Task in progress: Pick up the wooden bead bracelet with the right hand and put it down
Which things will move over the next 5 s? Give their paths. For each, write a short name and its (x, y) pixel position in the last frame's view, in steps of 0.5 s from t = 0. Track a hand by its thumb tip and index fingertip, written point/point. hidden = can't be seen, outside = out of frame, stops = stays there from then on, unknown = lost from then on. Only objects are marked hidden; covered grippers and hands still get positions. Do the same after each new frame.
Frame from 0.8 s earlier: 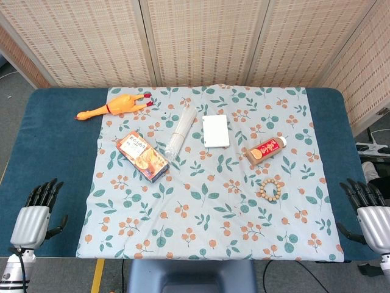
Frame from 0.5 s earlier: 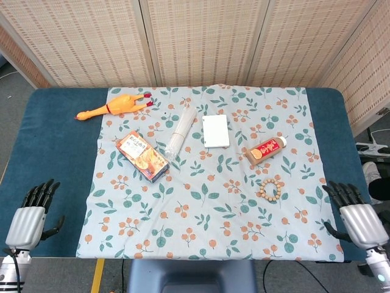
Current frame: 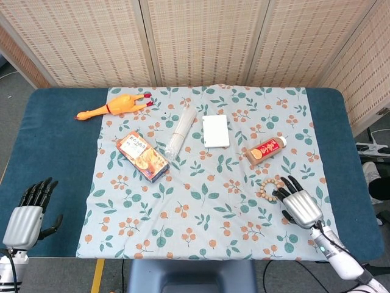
wooden bead bracelet: (270, 189) (270, 189) (272, 192) (269, 196) (264, 189) (257, 180) (250, 181) (242, 186) (234, 189) stops
right robot hand: (283, 211)/(273, 193) (277, 206)/(268, 192) (274, 204)/(269, 195) (268, 203)/(269, 196) (267, 194)/(261, 188) (262, 178)/(247, 179) (254, 175)/(240, 175) (251, 177)/(234, 179) (249, 181)/(228, 191) (238, 191)/(227, 206) (236, 193)/(228, 208)

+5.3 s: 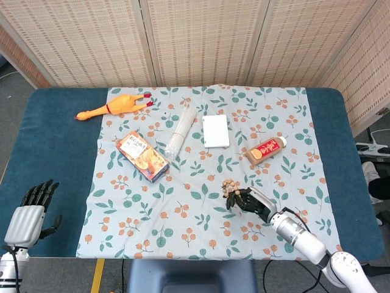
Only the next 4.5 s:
wooden bead bracelet: (231, 189) (232, 195) (235, 195) (230, 200) (222, 205) (228, 205) (248, 199) (264, 197) (255, 207) (253, 209)
right robot hand: (235, 195)/(228, 208) (234, 198)/(229, 210) (230, 192)/(229, 206) (232, 195)/(224, 211) (228, 203)/(216, 218) (240, 207)/(224, 216) (259, 200)/(250, 203) (274, 197)/(268, 191) (272, 205)/(259, 195) (298, 215)/(288, 186)

